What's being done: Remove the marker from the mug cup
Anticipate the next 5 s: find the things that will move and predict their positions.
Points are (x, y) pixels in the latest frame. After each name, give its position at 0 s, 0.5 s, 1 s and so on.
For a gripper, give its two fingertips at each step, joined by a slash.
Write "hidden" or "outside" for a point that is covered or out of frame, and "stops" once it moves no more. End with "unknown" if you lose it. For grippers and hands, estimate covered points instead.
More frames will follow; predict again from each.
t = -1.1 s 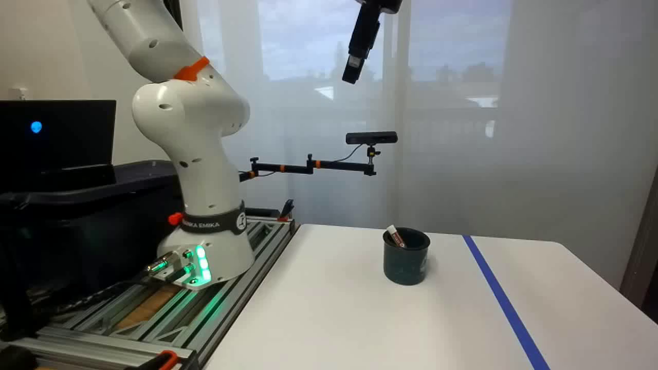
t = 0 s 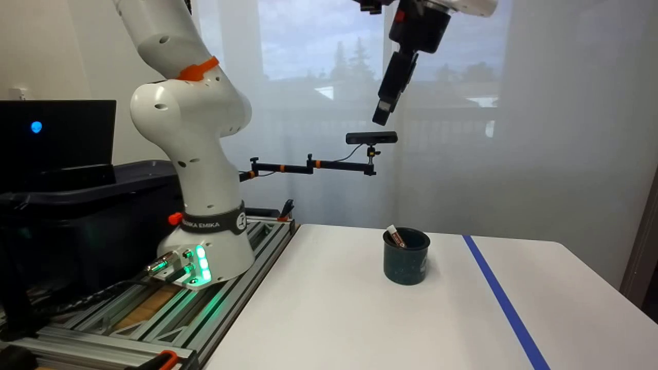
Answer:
gripper: (378, 124)/(387, 112) (399, 169)/(408, 150) (408, 188)/(417, 170) (405, 190)/(415, 173) (400, 208)/(411, 190) (399, 224)/(406, 214) (401, 231)/(407, 222) (400, 233)/(405, 227) (400, 235)/(405, 229) (396, 239)/(401, 233) (394, 238)/(397, 234)

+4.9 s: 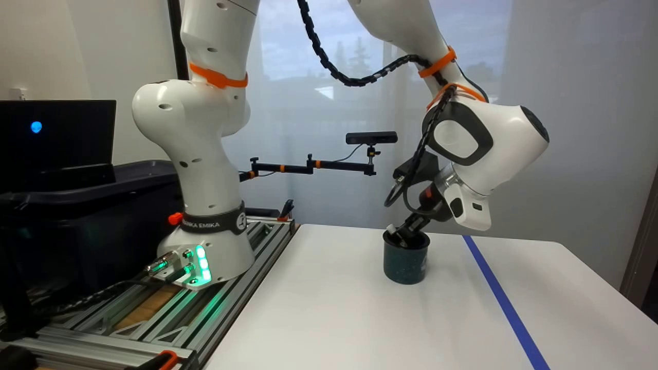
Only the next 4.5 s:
brown-capped Expo marker: (404, 247) (398, 218) (396, 225) (382, 268) (389, 286) (398, 302) (402, 309) (402, 310) (397, 313) (393, 317)
gripper: (394, 240)/(398, 236) (388, 211)/(391, 207) (382, 217)/(386, 213) (365, 254)/(371, 252) (377, 291)/(383, 288) (380, 303)/(389, 296) (360, 300)/(379, 281) (371, 263)/(384, 250) (404, 227)/(408, 216) (402, 228)/(408, 214)

